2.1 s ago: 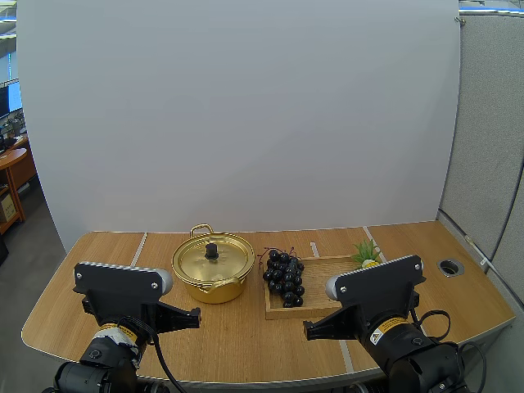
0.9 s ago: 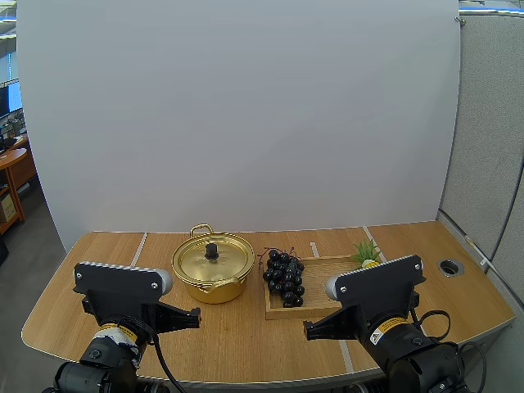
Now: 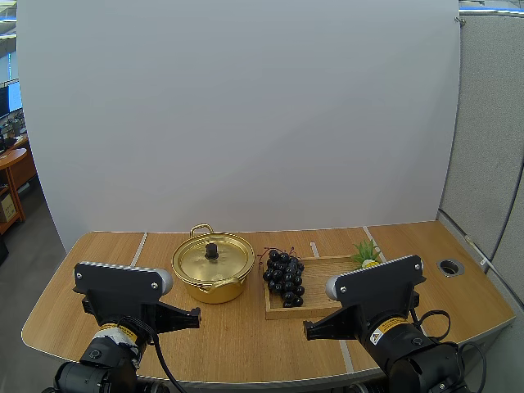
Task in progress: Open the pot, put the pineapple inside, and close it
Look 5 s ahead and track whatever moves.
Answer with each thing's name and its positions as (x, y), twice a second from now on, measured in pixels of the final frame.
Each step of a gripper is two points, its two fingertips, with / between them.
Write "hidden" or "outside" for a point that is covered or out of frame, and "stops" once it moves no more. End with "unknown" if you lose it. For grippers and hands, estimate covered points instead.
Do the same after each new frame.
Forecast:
left gripper: (138, 272)/(144, 273) (137, 270)/(143, 271) (111, 215)/(119, 216) (98, 165)/(110, 166) (106, 195)/(117, 196) (138, 203)/(147, 205) (156, 204)/(166, 208) (174, 205)/(185, 210) (191, 205)/(203, 213) (206, 202)/(217, 222) (215, 212)/(218, 243)
right gripper: (346, 278)/(353, 276) (347, 276)/(354, 274) (355, 218)/(363, 216) (368, 166)/(377, 164) (377, 197)/(387, 195) (377, 206)/(395, 196) (370, 222)/(378, 198) (362, 238)/(362, 200) (356, 252)/(349, 202) stops

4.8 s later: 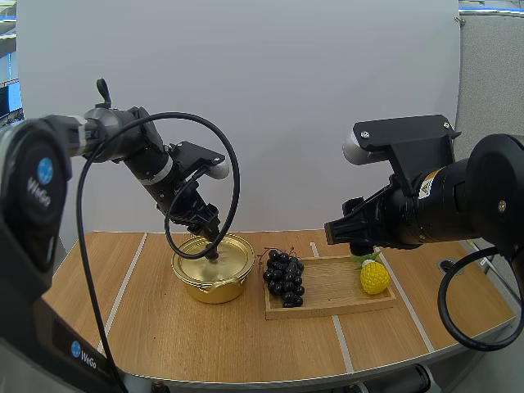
gold pot lid with black knob: (213, 258) (213, 258) (213, 258) (213, 258) (212, 245) (207, 178) (187, 104) (168, 30) (161, 0) stops
left gripper: (210, 206)/(218, 237) (224, 221)/(219, 252) (225, 230)/(220, 260) (221, 240)/(216, 257) (217, 234)/(212, 241) (215, 180)/(209, 188) outside outside outside outside outside
right gripper: (356, 253)/(349, 202) (356, 253)/(349, 202) (356, 253)/(349, 202) (356, 253)/(349, 202) (356, 253)/(349, 202) (358, 252)/(351, 202) (367, 248)/(361, 200) (376, 244)/(370, 198) (366, 240)/(365, 202) (364, 243)/(384, 211) (369, 246)/(400, 236)

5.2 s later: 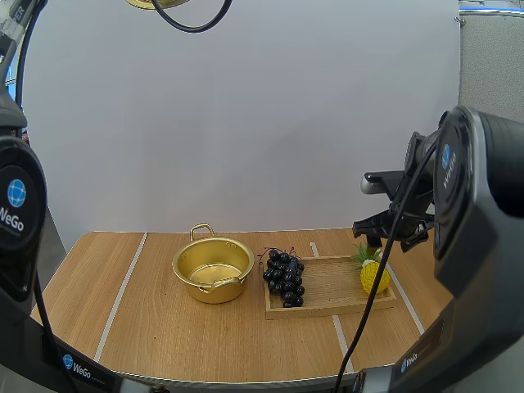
yellow toy pineapple: (373, 270) (373, 270) (373, 270) (372, 270) (371, 271) (370, 272) (345, 256) (304, 230) (254, 218) (226, 233) (223, 250)
right gripper: (373, 247)/(405, 250) (368, 268)/(400, 261) (366, 269)/(397, 262) (363, 271)/(394, 263) (361, 277)/(390, 269) (359, 283)/(386, 274) (335, 271)/(362, 260) (295, 248)/(324, 232) (247, 238)/(276, 218) (219, 252)/(245, 233) (215, 267)/(239, 248)

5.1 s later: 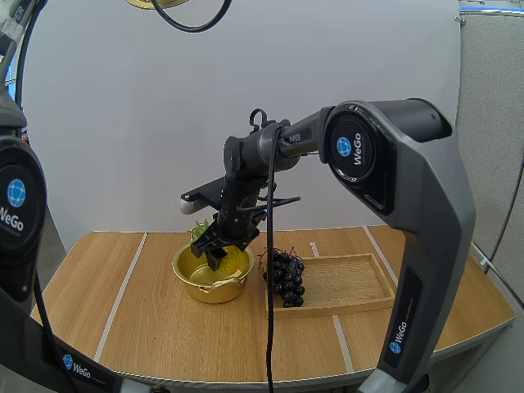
yellow toy pineapple: (222, 253) (221, 265) (219, 266) (219, 268) stops
right gripper: (214, 269)/(238, 251) (213, 281)/(238, 261) (211, 282)/(237, 263) (214, 258)/(243, 239) (217, 234)/(250, 216) (220, 210)/(257, 192) (273, 235)/(281, 201) (326, 260)/(305, 209) (325, 273)/(314, 231) (318, 252)/(327, 225) (318, 252)/(327, 225)

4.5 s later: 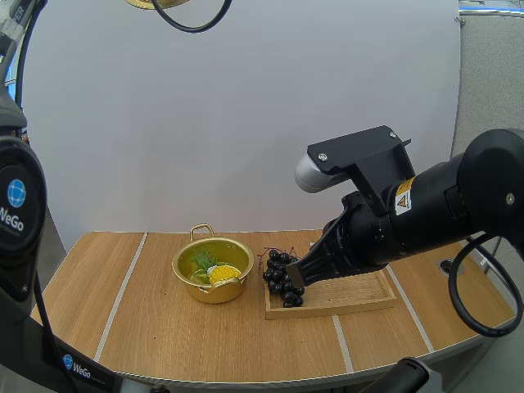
gold pot lid with black knob: (161, 0) (163, 1) (165, 3) (169, 6) (178, 52) (188, 144) (195, 218) (201, 241) (213, 244) (210, 250) (211, 254)
left gripper: outside outside outside outside (182, 40)/(176, 47) (193, 131)/(186, 140) (200, 208)/(194, 216) (206, 230)/(201, 238) (218, 233)/(212, 242) (216, 239)/(210, 247) (217, 243)/(212, 251)

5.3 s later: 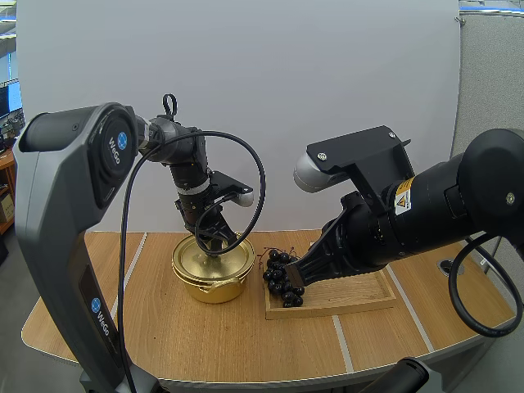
left gripper: (219, 246)/(214, 255) (219, 246)/(214, 255) (220, 233)/(224, 269) (224, 200)/(219, 228) (212, 97)/(205, 131) outside outside (65, 100)/(74, 112) (72, 154)/(81, 162) (98, 189)/(107, 192) (129, 221)/(137, 222)
right gripper: (318, 252)/(327, 225) (318, 252)/(327, 225) (318, 252)/(327, 225) (318, 252)/(327, 225) (318, 252)/(327, 225) (318, 252)/(327, 226) (318, 252)/(327, 226) (327, 242)/(334, 233) (359, 215)/(366, 205) (357, 192)/(365, 185) (350, 242)/(357, 239)

